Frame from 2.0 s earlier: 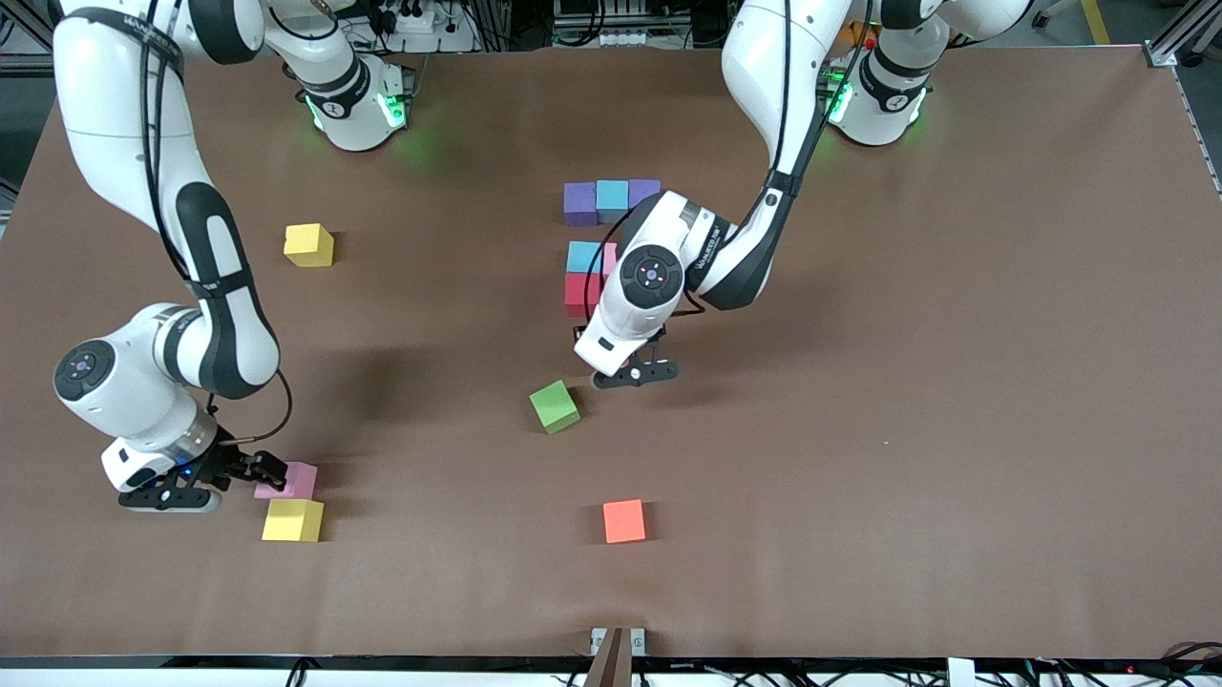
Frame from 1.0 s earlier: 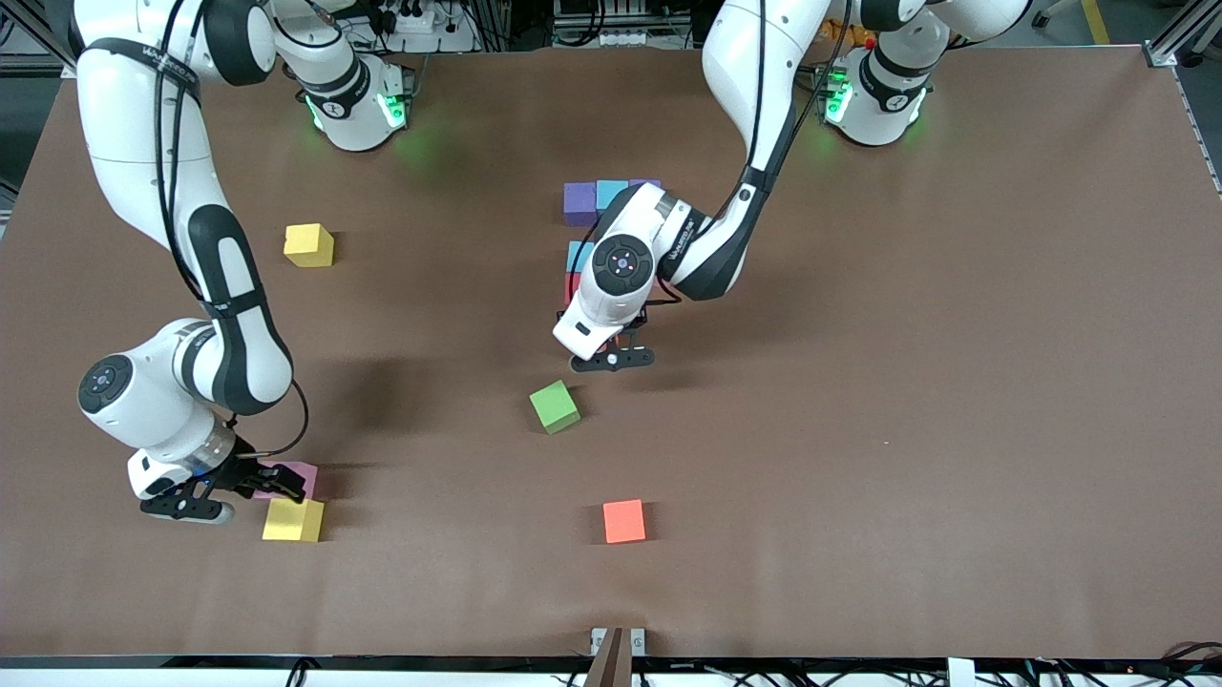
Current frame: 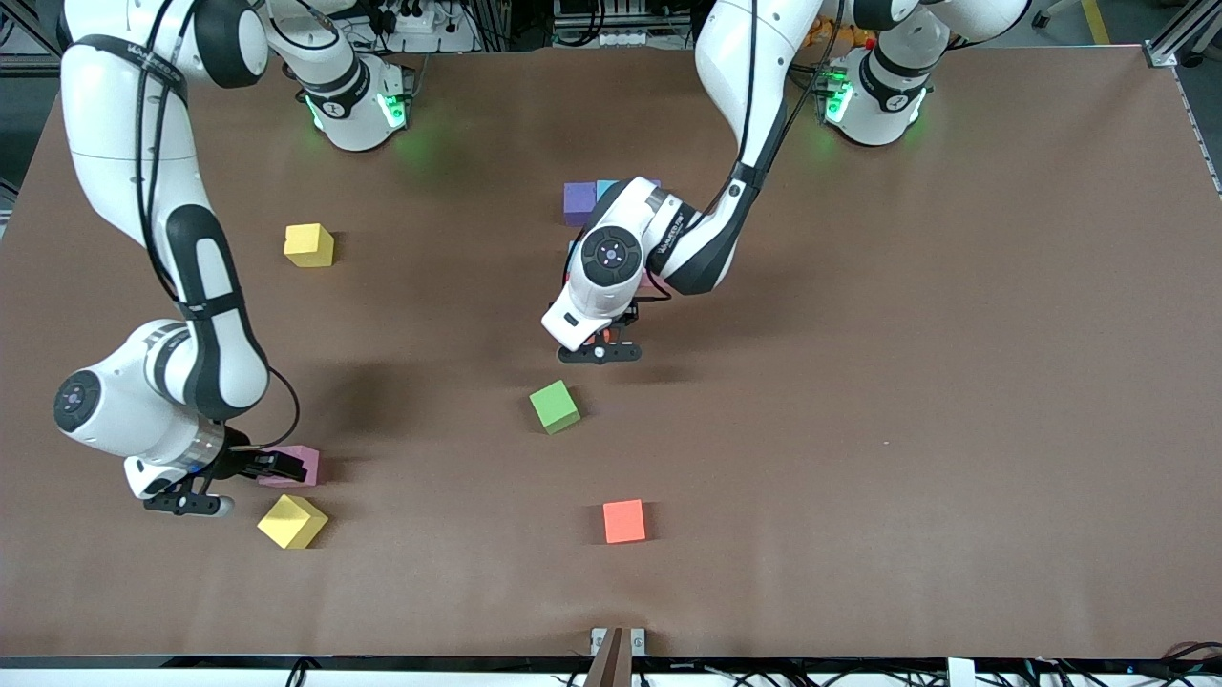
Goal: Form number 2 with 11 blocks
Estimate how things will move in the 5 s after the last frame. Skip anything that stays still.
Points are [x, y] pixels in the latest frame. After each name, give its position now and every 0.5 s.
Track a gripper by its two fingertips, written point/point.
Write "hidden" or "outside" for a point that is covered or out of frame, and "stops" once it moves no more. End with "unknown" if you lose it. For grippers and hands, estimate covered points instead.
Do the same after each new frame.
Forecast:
pink block: [290, 466] [287, 467] [287, 469] [288, 473] [277, 481] [287, 483] [332, 481] [429, 460] hidden hidden [630, 342]
robot's left gripper: [573, 326]/[602, 325] [572, 322]/[601, 322] [572, 322]/[601, 323] [567, 321]/[598, 322] [556, 323]/[605, 324] [555, 322]/[604, 323] [562, 330]/[614, 329] [593, 365]/[647, 359] [672, 399]/[732, 387] [825, 385]/[891, 376] [897, 353]/[971, 342]
robot's right gripper: [258, 473]/[302, 476] [261, 466]/[304, 469] [266, 466]/[307, 468] [272, 472]/[300, 473] [260, 481]/[288, 481] [270, 484]/[299, 483] [309, 484]/[340, 480] [417, 462]/[449, 450] [478, 436]/[508, 419] [556, 394]/[578, 368] [617, 347]/[633, 319]

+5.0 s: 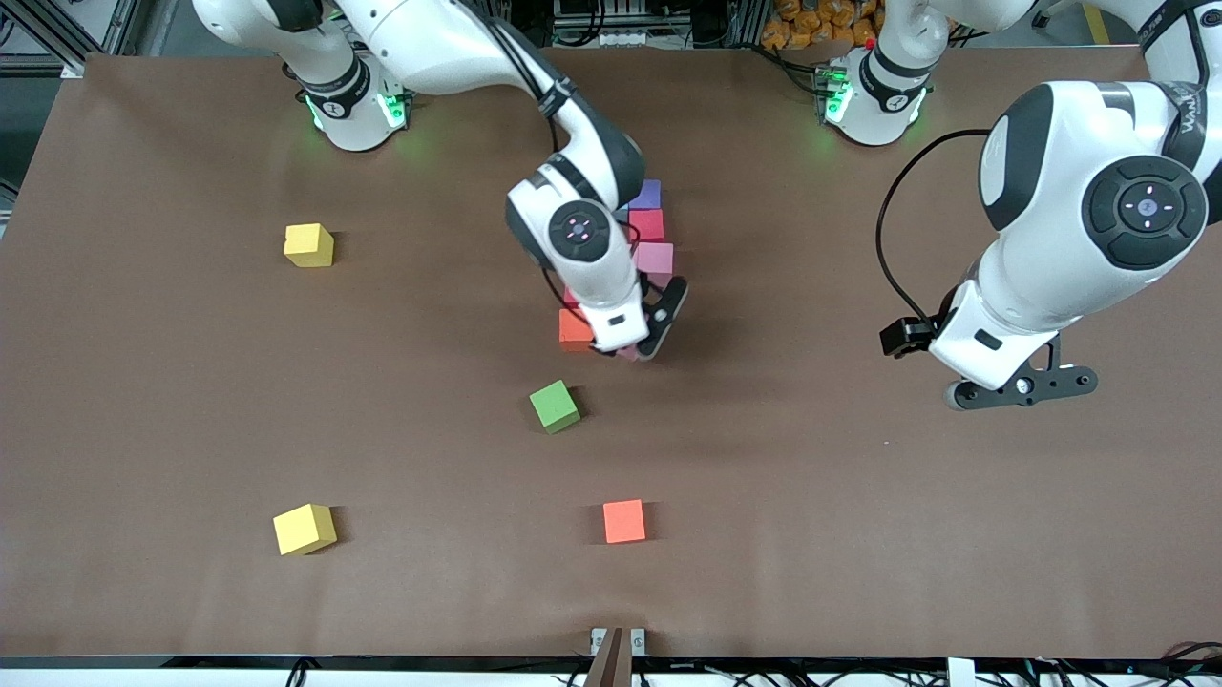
robot's left gripper: [898, 353]/[971, 342] [893, 349]/[968, 343] [909, 357]/[984, 356] [959, 327]/[1033, 331] [974, 292]/[1049, 299] [980, 286]/[1056, 293] [986, 287]/[1063, 294] stops

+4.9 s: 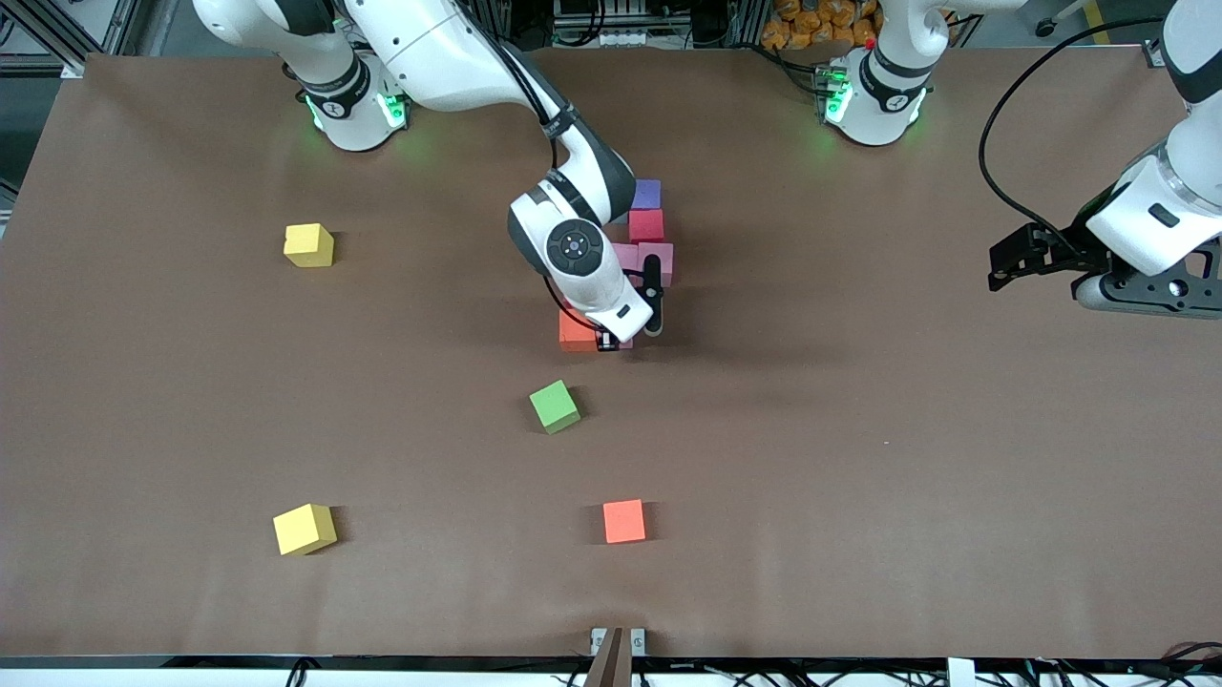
robot's left gripper: [993, 286]/[1070, 293] [993, 286]/[1069, 293] [980, 291]/[1055, 298] [967, 296]/[1043, 305] [844, 326]/[919, 351] [769, 360]/[838, 395] [614, 367]/[656, 415] [563, 378]/[594, 422] [549, 371]/[576, 415] [547, 375]/[571, 419] [542, 374]/[565, 419]
robot's right gripper: [616, 339]/[615, 309] [604, 347]/[604, 302] [604, 346]/[605, 299] [602, 341]/[604, 292] [564, 373]/[574, 321] [419, 445]/[453, 394] [212, 456]/[267, 421] [140, 421]/[203, 407] [68, 385]/[145, 375] [77, 349]/[153, 348] [72, 337]/[149, 336]

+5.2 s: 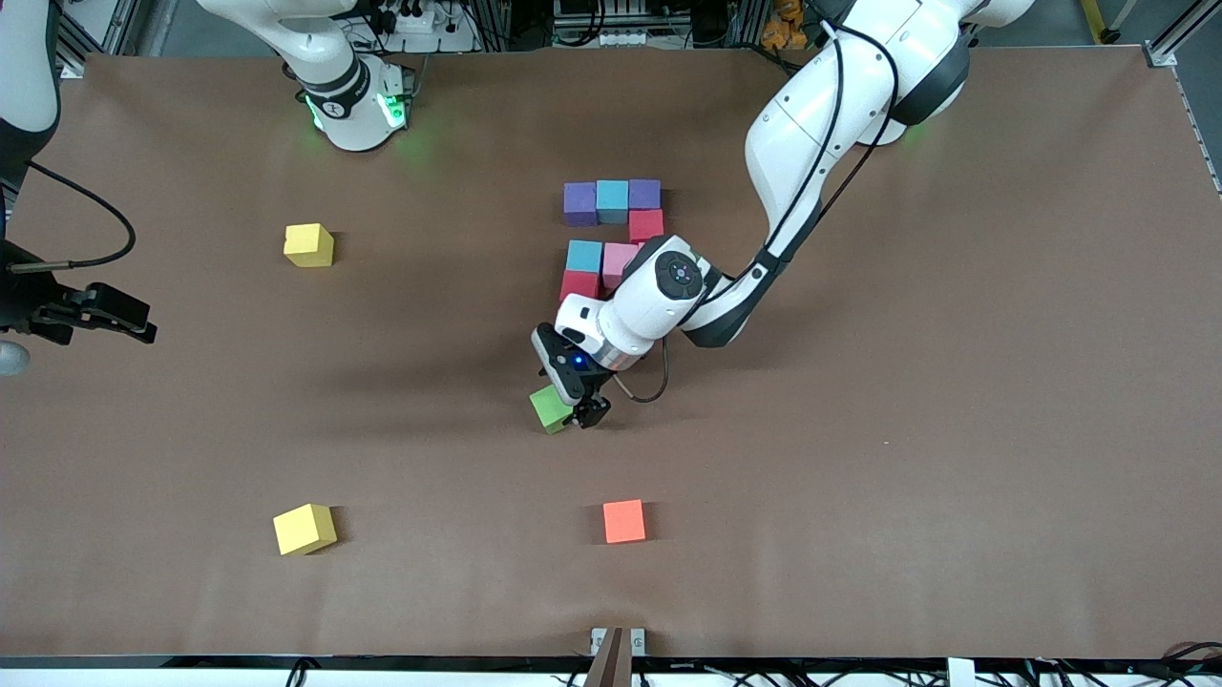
green block: [554, 406] [554, 406] [554, 406] [554, 409] [560, 420] [654, 416] [752, 385] [760, 352] [746, 338] [735, 343] [713, 342]
robot's left gripper: [542, 377]/[564, 422] [540, 377]/[563, 422] [539, 377]/[561, 422] [545, 394]/[557, 422] [550, 406]/[560, 430] [651, 404]/[665, 431] [757, 372]/[773, 399] [768, 339]/[784, 361] [737, 321]/[749, 344] [735, 330]/[741, 354] [703, 328]/[706, 350]

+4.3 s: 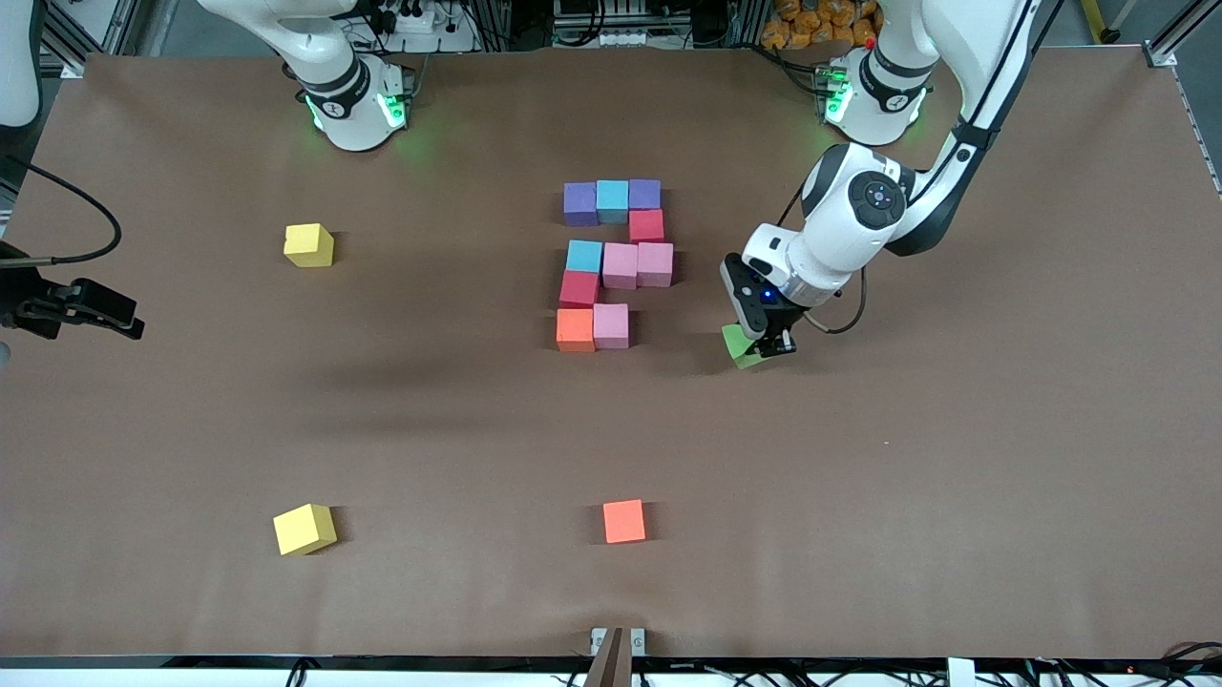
green block: [745, 343] [723, 342] [700, 341] [679, 339] [664, 338] [655, 338] [652, 338] stops
robot's left gripper: [740, 328]/[749, 352] [712, 330]/[717, 353] [693, 325]/[695, 348] [676, 324]/[677, 347] [658, 323]/[660, 346] [652, 321]/[653, 344] [650, 324]/[651, 347] [647, 325]/[648, 348] [644, 322]/[645, 345] stops

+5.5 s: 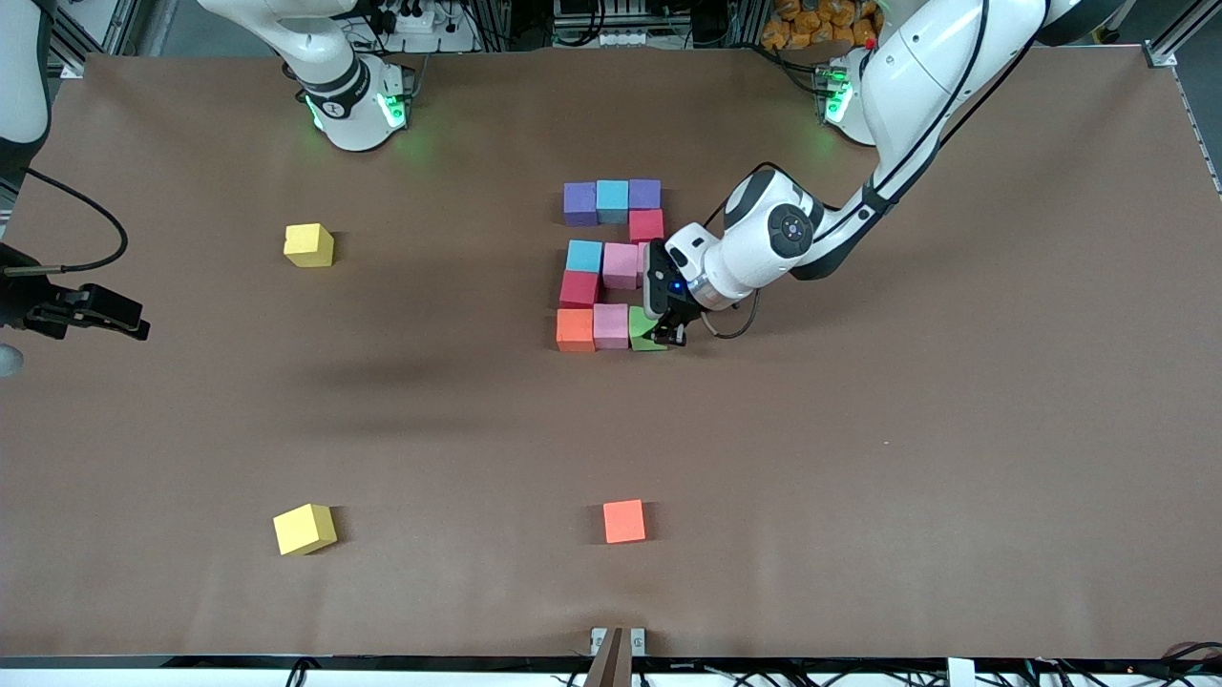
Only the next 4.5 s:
robot's left gripper: [646, 314]/[646, 337] [646, 311]/[646, 338] [648, 302]/[650, 349] [645, 306]/[647, 354] [689, 324]/[700, 381] [789, 349]/[816, 412] [848, 361]/[895, 414] [937, 348]/[995, 395] [1008, 289]/[1085, 328] [1049, 221]/[1128, 248]
robot's right gripper: [69, 332]/[145, 333] [70, 332]/[145, 333] [70, 332]/[145, 333] [70, 332]/[145, 333] [70, 331]/[145, 333] [65, 305]/[139, 310] [62, 259]/[139, 266] [71, 234]/[147, 240] [83, 230]/[159, 235] [83, 230]/[159, 235]

